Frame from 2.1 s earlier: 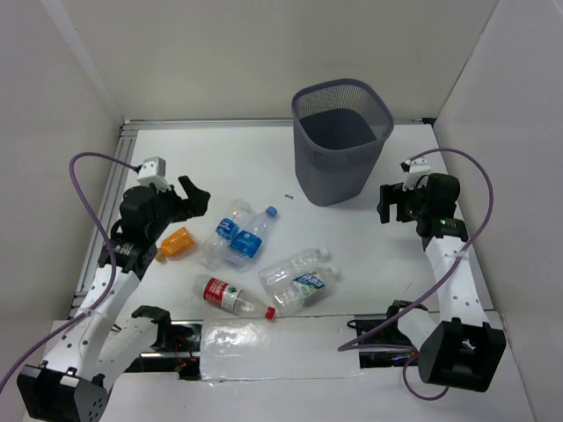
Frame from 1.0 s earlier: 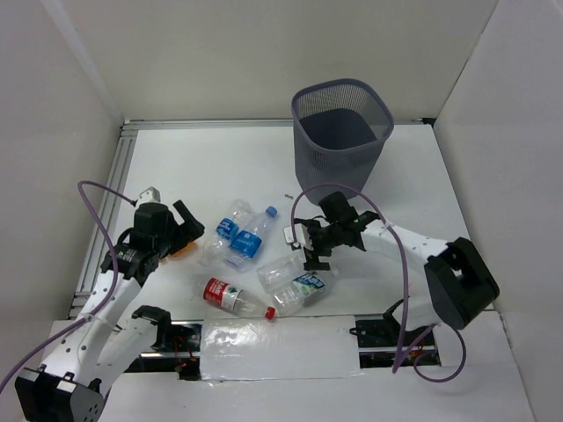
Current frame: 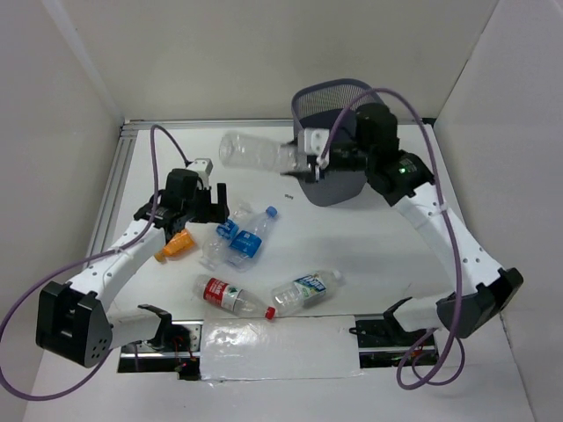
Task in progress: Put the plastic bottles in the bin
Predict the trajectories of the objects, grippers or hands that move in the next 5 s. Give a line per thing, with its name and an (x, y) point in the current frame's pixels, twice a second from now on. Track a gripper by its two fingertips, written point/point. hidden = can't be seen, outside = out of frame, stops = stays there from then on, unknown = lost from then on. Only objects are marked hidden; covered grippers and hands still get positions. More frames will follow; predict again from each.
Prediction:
clear unlabeled bottle: (267, 155) (306, 111) (334, 154) hidden hidden hidden hidden hidden hidden hidden hidden
blue-label bottle with white cap: (226, 232) (225, 229) (224, 224) (277, 186) (336, 143) (345, 141) (339, 141) stops
green-and-blue-label bottle: (305, 289) (305, 289) (305, 289) (305, 289) (305, 289) (297, 271) (286, 244) (289, 192) (313, 109) hidden hidden
red-label bottle with red cap: (232, 297) (232, 297) (232, 297) (232, 297) (232, 297) (232, 297) (232, 297) (232, 297) (232, 297) (236, 295) (257, 261)
robot's left gripper: (200, 210)/(228, 212) (214, 216)/(239, 223) (227, 214)/(237, 218) (270, 76)/(284, 80) (328, 92)/(353, 96) (289, 79)/(320, 83) (207, 247)/(236, 245) (205, 287)/(231, 273) (206, 303)/(229, 280) (212, 306)/(234, 284) (250, 262)/(264, 255)
robot's right gripper: (281, 171)/(281, 147) (329, 117)/(351, 96) (359, 137)/(368, 117) (341, 225)/(342, 199) (337, 247)/(336, 212) (326, 287)/(312, 256) (312, 296)/(303, 280) (280, 191)/(282, 166) (319, 126)/(340, 106) (338, 127)/(363, 106) (362, 151)/(363, 150)

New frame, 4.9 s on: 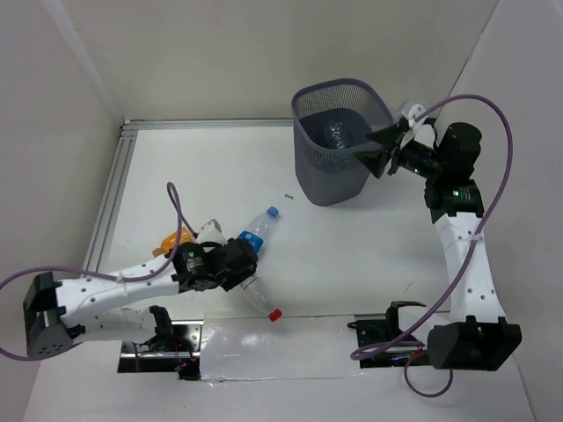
red-label bottle with red cap: (251, 288) (284, 141) (313, 92) (327, 143) (316, 142) stops
blue-label bottle with blue cap: (252, 239) (252, 239) (252, 239) (252, 239) (251, 239) (239, 235) (247, 239) (246, 94) (319, 96) (327, 123) (329, 130)
small orange bottle: (176, 244) (176, 244) hidden (176, 244) (176, 244) (176, 244) (176, 244) (176, 244) (178, 238) (187, 223) (254, 113)
robot's left gripper: (241, 277)/(253, 269) (267, 123)/(281, 116) (301, 76)/(321, 67) (285, 75)/(316, 67) (171, 222)/(196, 201) (160, 263)/(173, 234) (161, 263)/(167, 233) (167, 261)/(174, 232) (170, 258)/(177, 230) (177, 250)/(182, 235) (255, 126)/(269, 118)
robot's right gripper: (354, 151)/(366, 135) (368, 186)/(368, 186) (358, 222)/(367, 204) (337, 243)/(340, 209) (284, 254)/(270, 227) (256, 238)/(242, 217) (261, 233)/(260, 231) (257, 116)/(258, 112) (317, 104)/(338, 80) (345, 124)/(364, 96) (359, 182)/(359, 182)

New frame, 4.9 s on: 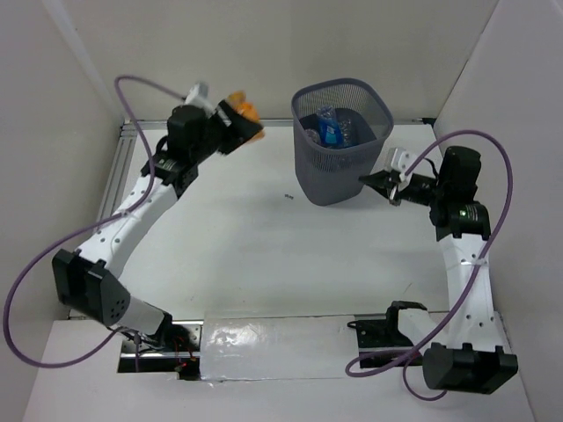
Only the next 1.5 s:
small orange bottle: (244, 116) (336, 83) (349, 142) (349, 145)
robot's left gripper: (246, 137)/(261, 127) (335, 95)/(350, 95) (327, 91)/(351, 95) unknown
robot's right gripper: (359, 178)/(359, 178) (354, 234)/(360, 212) (355, 235)/(370, 209) unknown

